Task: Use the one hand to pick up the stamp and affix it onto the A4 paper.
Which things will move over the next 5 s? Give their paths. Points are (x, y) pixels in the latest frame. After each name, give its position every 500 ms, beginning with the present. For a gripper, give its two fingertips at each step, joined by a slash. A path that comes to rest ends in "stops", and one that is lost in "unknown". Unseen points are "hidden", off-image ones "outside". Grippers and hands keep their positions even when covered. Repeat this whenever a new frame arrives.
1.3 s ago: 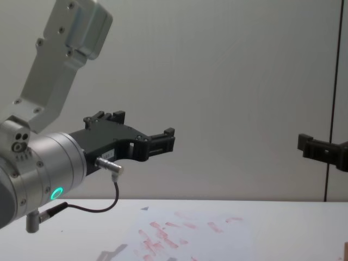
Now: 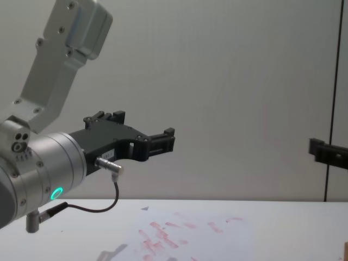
wooden stamp: (346, 252) (346, 252) (346, 252) (346, 252) (346, 252) (346, 252) (347, 253) hidden (345, 226) (315, 197) (257, 191)
right gripper: (313, 146)/(347, 133) outside outside outside outside outside (345, 256)/(347, 247) outside (338, 222)/(347, 220) (304, 191)/(320, 189) (247, 185)/(263, 182)

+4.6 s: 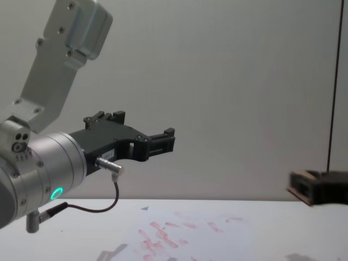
wooden stamp: (304, 188) (245, 192) (225, 222) (209, 247) (210, 230) (229, 176) (295, 178) (340, 184) hidden hidden hidden
right gripper: (293, 181)/(310, 178) (236, 187)/(252, 183) (217, 218)/(232, 213) (201, 245)/(216, 239) (202, 227)/(217, 222) (221, 172)/(236, 169) (285, 172)/(302, 169) (335, 179)/(345, 176) outside outside outside

